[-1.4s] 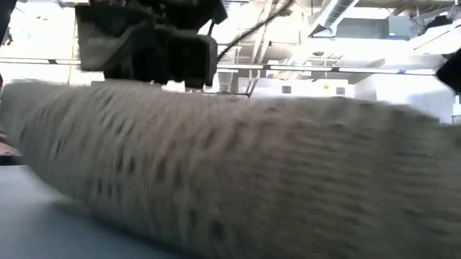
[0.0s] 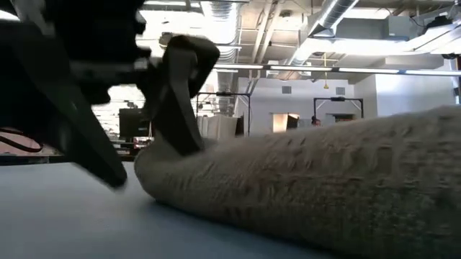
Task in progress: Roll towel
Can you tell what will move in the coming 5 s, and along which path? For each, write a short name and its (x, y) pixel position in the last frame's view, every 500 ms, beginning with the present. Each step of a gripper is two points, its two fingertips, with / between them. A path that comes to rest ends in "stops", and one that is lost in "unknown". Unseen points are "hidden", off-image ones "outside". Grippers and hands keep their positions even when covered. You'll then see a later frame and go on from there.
beige woven towel: (317, 187) (294, 176) (272, 164) (268, 154) (274, 149) (277, 157) (279, 164) (281, 168) (283, 166) (284, 164) (263, 149)
left gripper: (121, 186)/(196, 160) (91, 167)/(167, 147) (61, 148)/(138, 135) (61, 131)/(121, 123) (83, 112)/(121, 114) (112, 88)/(149, 106) (140, 65)/(178, 98) (157, 61)/(194, 97) (156, 87)/(194, 105) (155, 114)/(193, 114) (155, 129)/(193, 119)

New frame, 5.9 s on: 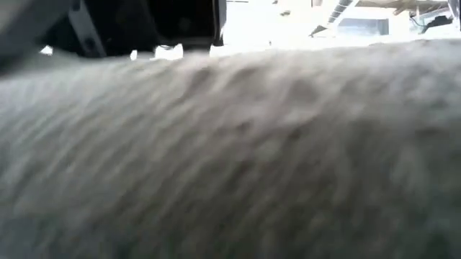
beige woven towel: (234, 155) (234, 163) (234, 163) (260, 179) (269, 175) (267, 158) (281, 161) (277, 161) (273, 160) (267, 163) (252, 177)
left gripper: (4, 76)/(86, 90) (115, 7)/(160, 27) (79, 11)/(148, 25) (108, 180)/(168, 123) (103, 217)/(158, 158) (78, 165)/(126, 151) (95, 151)/(126, 142) (88, 150)/(121, 142) (81, 149)/(116, 141) (75, 147)/(111, 140) (73, 147)/(109, 140)

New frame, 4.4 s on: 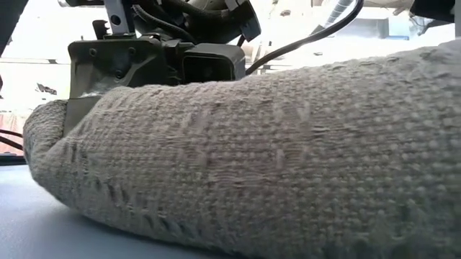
beige woven towel: (270, 160) (255, 174) (252, 160) (253, 138) (240, 161) (234, 170) (230, 180) (236, 189) (258, 185) (271, 183) (267, 183)
left gripper: (76, 147)/(112, 140) (73, 147)/(109, 140) (72, 117)/(108, 114) (69, 73)/(109, 80) (56, 61)/(116, 82) (85, 29)/(138, 54) (139, 90)/(185, 96) (176, 167)/(223, 156) (194, 161)/(233, 150) (198, 159)/(233, 149) (196, 142)/(230, 136)
right gripper: outside (460, 147)/(455, 133) outside outside outside outside outside outside outside outside (452, 167)/(457, 147)

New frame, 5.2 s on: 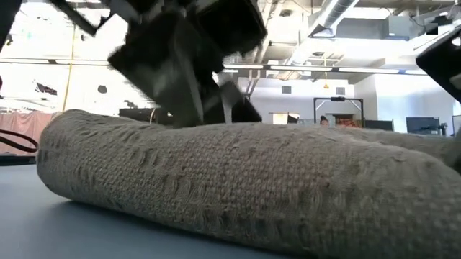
beige woven towel: (263, 183) (269, 181) (279, 183) (282, 184) (266, 181) (276, 176) (293, 171) (306, 167) (307, 168) (313, 178) (304, 167)
left gripper: (196, 129)/(229, 127) (138, 59)/(177, 80) (106, 120)/(147, 118) (88, 182)/(142, 163) (75, 177)/(138, 162) (83, 138)/(140, 133) (97, 89)/(144, 97) (112, 61)/(157, 75) (129, 117)/(200, 115) (145, 194)/(202, 160) (134, 174)/(181, 151)

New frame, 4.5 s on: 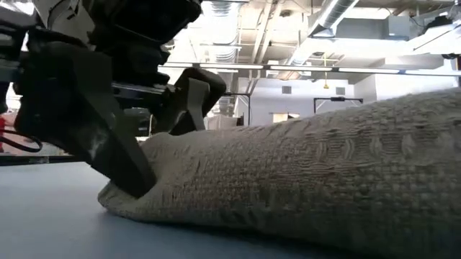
beige woven towel: (313, 178) (304, 167) (294, 155) (287, 144) (275, 151) (263, 147) (250, 135) (289, 151) (313, 148) (317, 153) (331, 167)
left gripper: (145, 194)/(202, 160) (134, 174)/(181, 151) (122, 154)/(160, 142) (121, 134)/(150, 130) (113, 123)/(143, 122) (100, 111)/(132, 111) (85, 99)/(117, 99) (65, 81)/(89, 106) (116, 33)/(160, 46) (169, 137)/(211, 121) (202, 174)/(225, 153)

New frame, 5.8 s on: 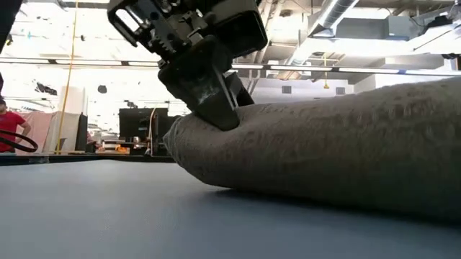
beige woven towel: (331, 149) (342, 167) (345, 166) (349, 166) (346, 166) (341, 166) (336, 167) (326, 161) (305, 152) (295, 147) (295, 147)
left gripper: (232, 128)/(246, 121) (249, 155)/(265, 144) (261, 156)/(284, 142) (273, 158)/(302, 141) (271, 156)/(299, 140) (266, 154)/(291, 140) (260, 152)/(283, 140) (242, 149)/(269, 140) (185, 155)/(223, 145) (160, 158)/(203, 147) (164, 158)/(204, 147)

